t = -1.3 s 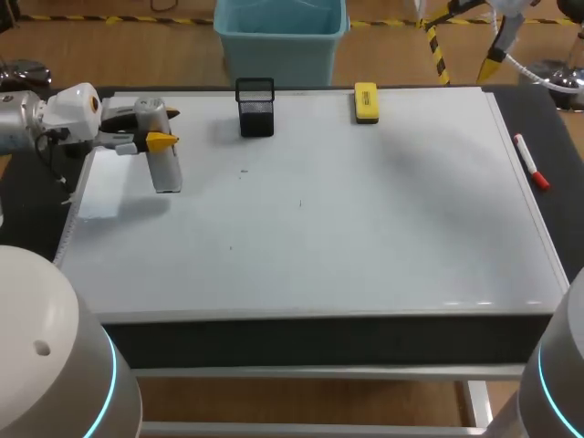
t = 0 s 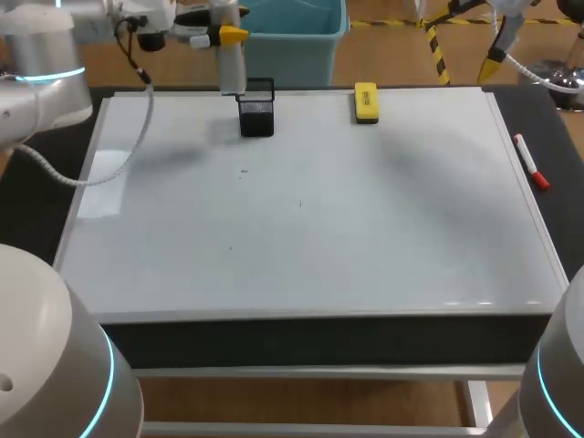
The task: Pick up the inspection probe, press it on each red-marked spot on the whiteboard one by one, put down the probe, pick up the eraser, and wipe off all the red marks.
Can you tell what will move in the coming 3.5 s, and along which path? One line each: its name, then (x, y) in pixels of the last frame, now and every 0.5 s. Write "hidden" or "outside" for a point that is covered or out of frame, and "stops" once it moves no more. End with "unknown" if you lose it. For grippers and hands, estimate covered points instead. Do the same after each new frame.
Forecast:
gray inspection probe: (229, 47) (245, 38) (248, 47) (250, 59) (253, 71) (255, 81) stops
robot's left gripper: (242, 20) (258, 14) (260, 25) (264, 37) (264, 54) (267, 61) (267, 65) (266, 67)

